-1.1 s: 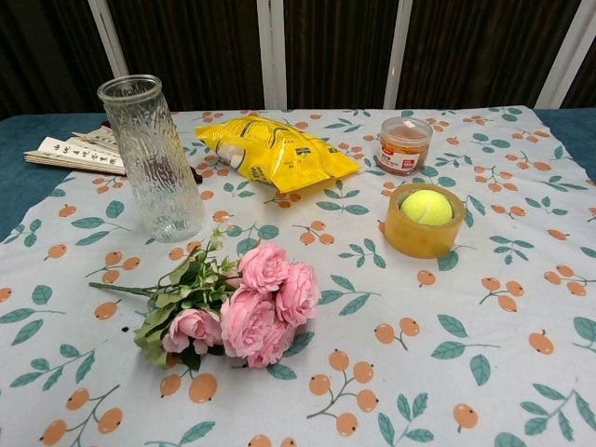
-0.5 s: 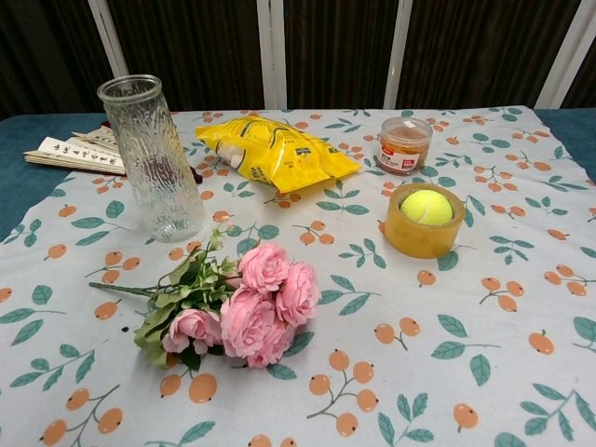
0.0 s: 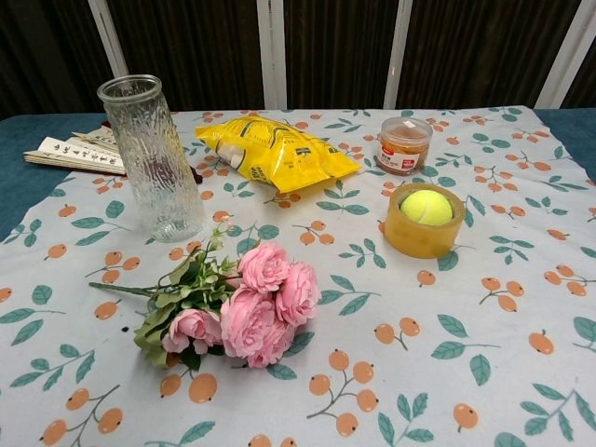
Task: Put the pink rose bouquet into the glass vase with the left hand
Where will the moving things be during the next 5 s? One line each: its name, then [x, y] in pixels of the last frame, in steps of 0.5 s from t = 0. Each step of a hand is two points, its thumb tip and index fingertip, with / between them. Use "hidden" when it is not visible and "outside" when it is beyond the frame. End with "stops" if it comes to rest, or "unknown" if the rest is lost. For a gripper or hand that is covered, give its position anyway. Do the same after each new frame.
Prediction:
pink rose bouquet: [223, 304] [223, 304] [223, 304] [223, 305] [218, 301] [223, 241] [176, 97] [79, 13] [95, 15] [116, 15] [124, 15]
left robot hand: outside [61, 293]/[137, 170] [158, 314]/[223, 204] [198, 353]/[255, 247] [215, 334]/[253, 250] [221, 262]/[248, 184] [235, 179]/[237, 84] outside outside outside outside

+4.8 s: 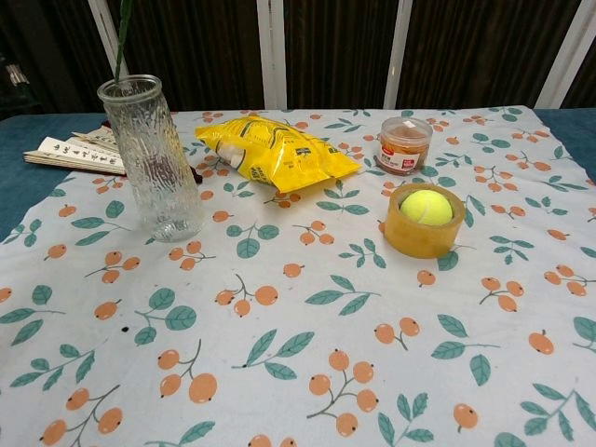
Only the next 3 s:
pink rose bouquet: [125, 15] [124, 15] [149, 11] [144, 29] [141, 44] [141, 52] [140, 54]
left robot hand: outside outside outside outside [101, 38]/[113, 6] [104, 54]/[101, 11] outside

